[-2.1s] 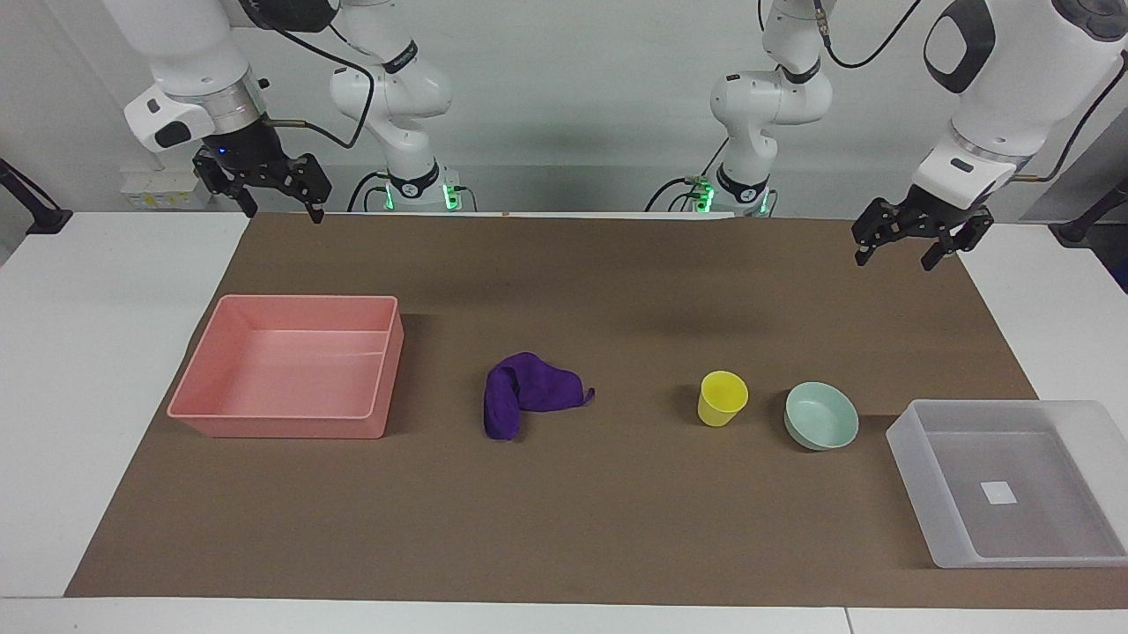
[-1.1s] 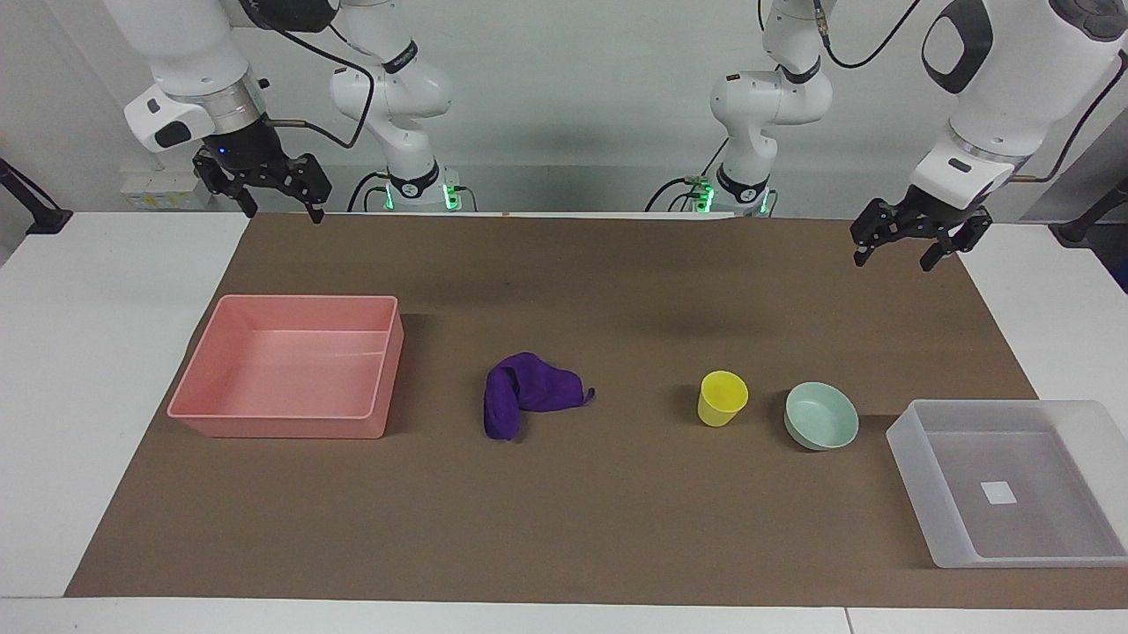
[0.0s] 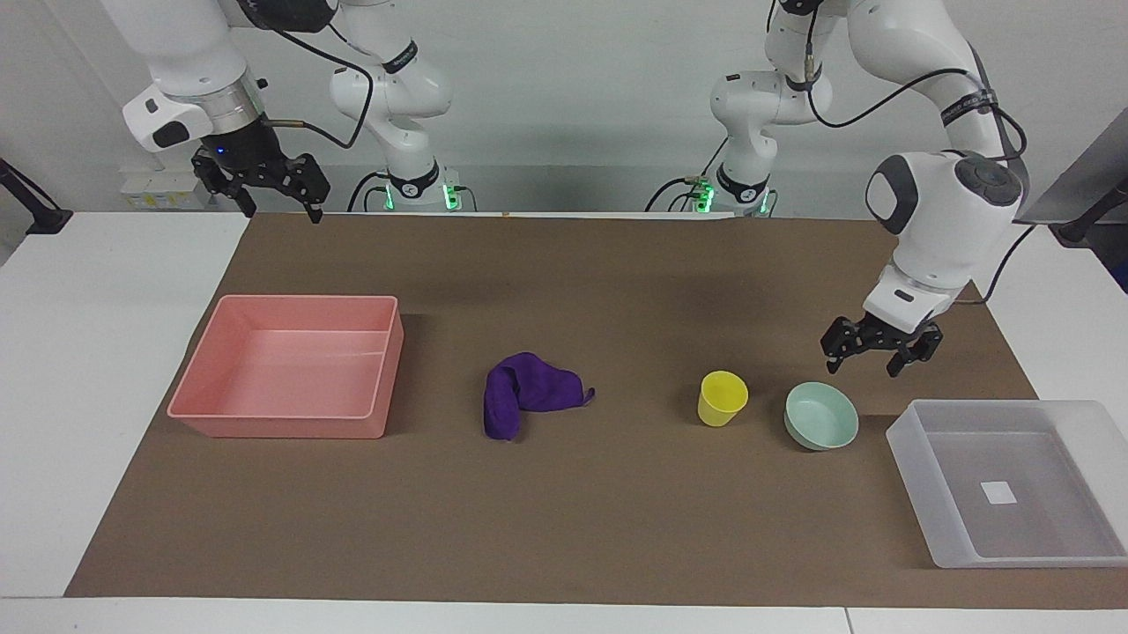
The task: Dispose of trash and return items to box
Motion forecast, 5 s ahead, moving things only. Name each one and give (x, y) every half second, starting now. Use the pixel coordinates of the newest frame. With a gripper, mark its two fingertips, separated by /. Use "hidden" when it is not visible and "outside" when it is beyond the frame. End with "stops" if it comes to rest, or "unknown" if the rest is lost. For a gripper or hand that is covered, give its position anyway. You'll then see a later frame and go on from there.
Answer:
purple cloth: (530, 393) (530, 393) (530, 393) (530, 393) (530, 395) (532, 391) (498, 363) (405, 322) (297, 309) (262, 329) (287, 357)
pale green bowl: (821, 416) (821, 416) (821, 416) (827, 416) (895, 428) (999, 453) (1043, 475) (1016, 481) (999, 482) stops
robot's left gripper: (835, 371)/(891, 373) (825, 415)/(877, 416) (831, 425)/(866, 425) (849, 422)/(851, 422) (924, 426)/(926, 426) (1042, 450)/(1044, 449) (1076, 464)/(1078, 464) (1043, 476)/(1045, 475) (1018, 473)/(1036, 467) (984, 459)/(1036, 451) (869, 416)/(931, 419)
robot's right gripper: (254, 212)/(315, 218) (266, 240)/(328, 243) (377, 311)/(433, 308) (458, 374)/(508, 371) (496, 389)/(543, 385) (511, 383)/(524, 383) (491, 350)/(496, 350) (396, 303)/(402, 303) (271, 287)/(277, 288) (239, 311)/(246, 312) (281, 355)/(287, 356)

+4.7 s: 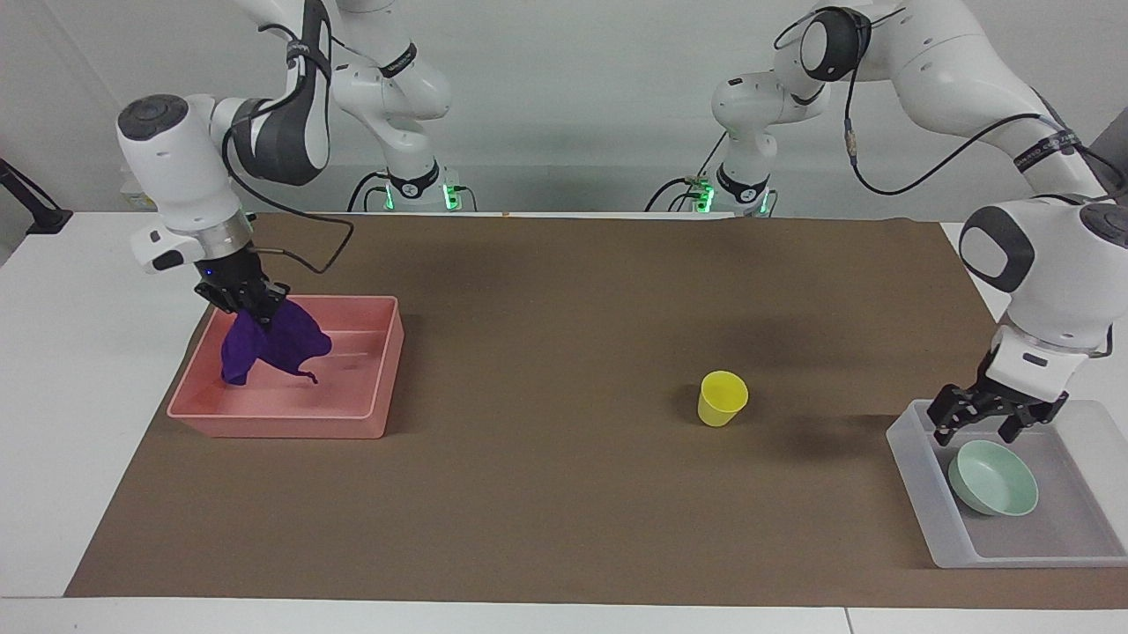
purple cloth: (273, 342) (296, 367) (307, 377) stops
yellow cup: (723, 398) (723, 398) (723, 398) (723, 401) (768, 407) (904, 428) (1014, 452) (1021, 465) stops
robot's left gripper: (948, 441)/(1006, 438) (817, 408)/(876, 415) (743, 402)/(794, 411) (733, 412)/(747, 414) (777, 414)/(780, 414) (933, 430)/(936, 430) (1043, 449)/(1045, 448) (1052, 464)/(1053, 463) (1031, 465)/(1041, 459) (1014, 439)/(1067, 431) (900, 379)/(963, 387)
robot's right gripper: (259, 329)/(265, 329) (291, 364)/(296, 365) (284, 367)/(316, 370) (282, 345)/(335, 353) (252, 267)/(311, 277) (228, 210)/(291, 221) (243, 210)/(304, 217) stops

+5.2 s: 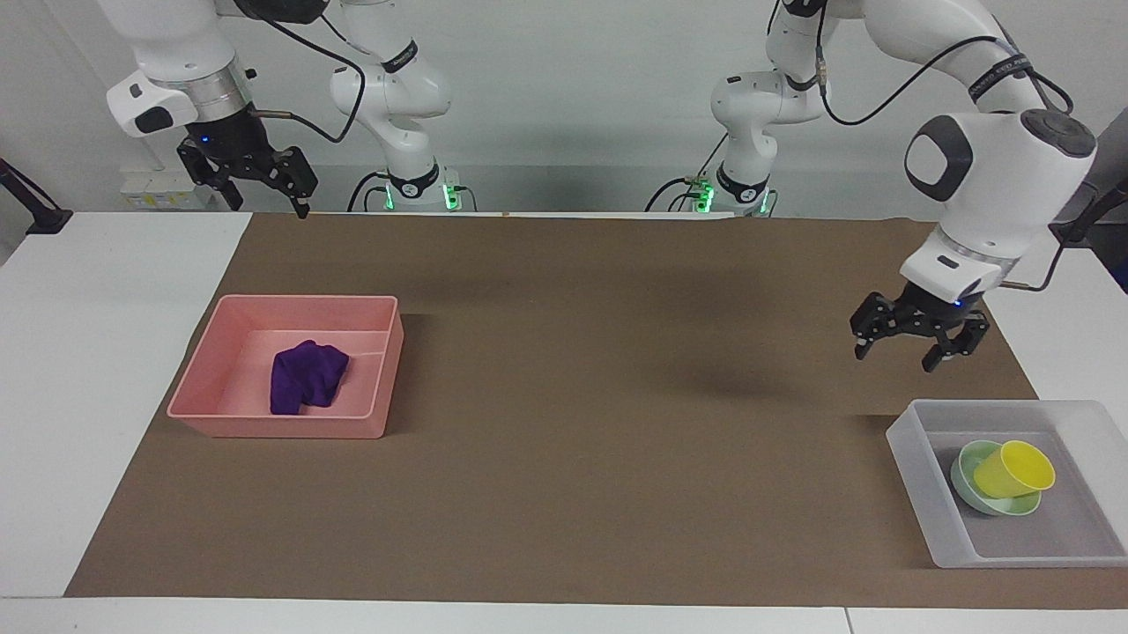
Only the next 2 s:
robot's left gripper: (862, 353)/(925, 364) (853, 271)/(918, 285) (861, 248)/(926, 262) stops

